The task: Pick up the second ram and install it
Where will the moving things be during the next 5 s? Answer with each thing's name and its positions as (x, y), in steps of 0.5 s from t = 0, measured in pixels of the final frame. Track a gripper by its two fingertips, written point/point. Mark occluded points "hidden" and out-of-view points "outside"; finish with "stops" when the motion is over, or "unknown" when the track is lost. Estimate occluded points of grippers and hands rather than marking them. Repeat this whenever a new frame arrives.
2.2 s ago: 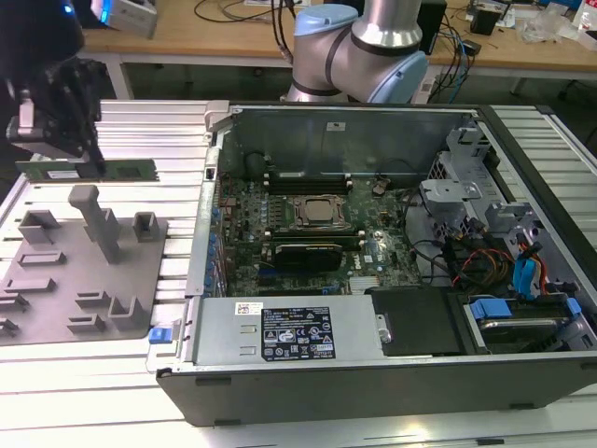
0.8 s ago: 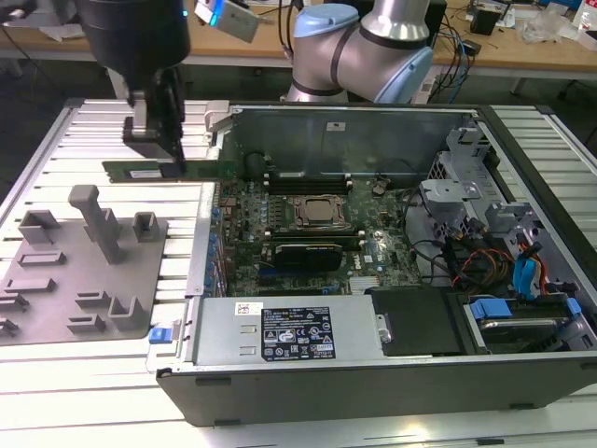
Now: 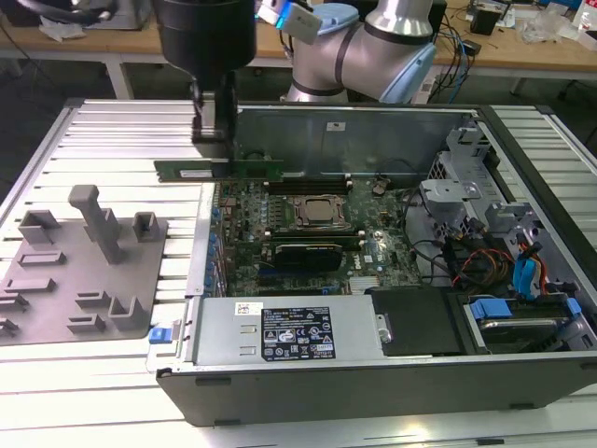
green RAM stick: (219, 171) (230, 166) (247, 163) (273, 166) (284, 170) (290, 172) (291, 172) (299, 174) (309, 176) (319, 177) (328, 182)
gripper: (225, 171)/(224, 174) (238, 168)/(238, 170) (246, 162)/(246, 164) (274, 166)/(274, 169) (287, 171)/(287, 174) (294, 171)/(294, 174) (295, 172)/(295, 174) (304, 174)/(304, 176) (314, 175)/(315, 178) (325, 177)/(325, 179) (334, 182)/(335, 184)

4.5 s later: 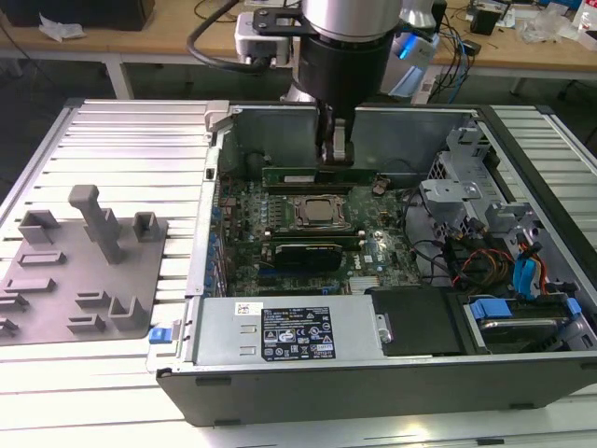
green RAM stick: (319, 177) (328, 182) (336, 187) (345, 191) (348, 194) (349, 194) (349, 195) (348, 197) (347, 199) (346, 202) (344, 204)
gripper: (325, 177)/(325, 179) (334, 182)/(335, 184) (337, 188)/(337, 190) (346, 191)/(347, 193) (350, 194)/(350, 196) (350, 194)/(351, 196) (351, 194)/(351, 196) (350, 196)/(350, 198) (348, 198)/(349, 200) (345, 202)/(346, 204) (344, 204)/(344, 207)

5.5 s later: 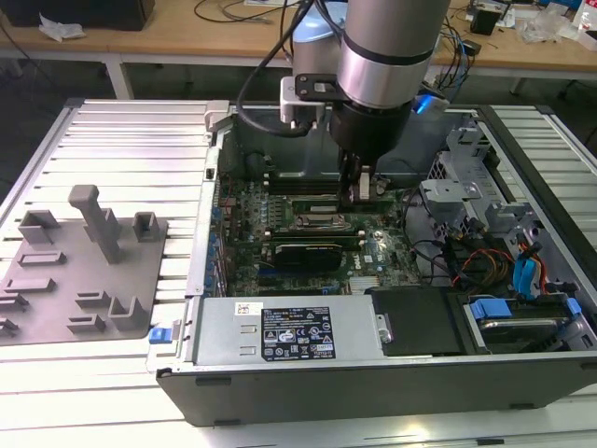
green RAM stick: (343, 207) (342, 211) (340, 215) (337, 218) (330, 217) (323, 219) (320, 223) (319, 225) stops
gripper: (344, 207)/(344, 209) (343, 211)/(343, 213) (342, 213)/(343, 216) (339, 217)/(339, 220) (330, 216)/(330, 218) (324, 217)/(324, 219) (321, 223)/(321, 225) (319, 225)/(319, 227) stops

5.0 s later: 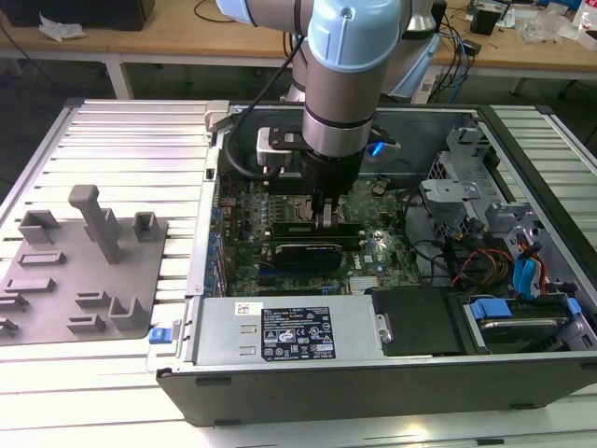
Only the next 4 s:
gripper: (317, 229)/(317, 231) (317, 229)/(317, 231) (317, 229)/(317, 231) (317, 229)/(317, 231) (318, 229)/(318, 232) (318, 230)/(318, 232) (318, 228)/(318, 234) (320, 213)/(320, 217) (321, 209)/(321, 209)

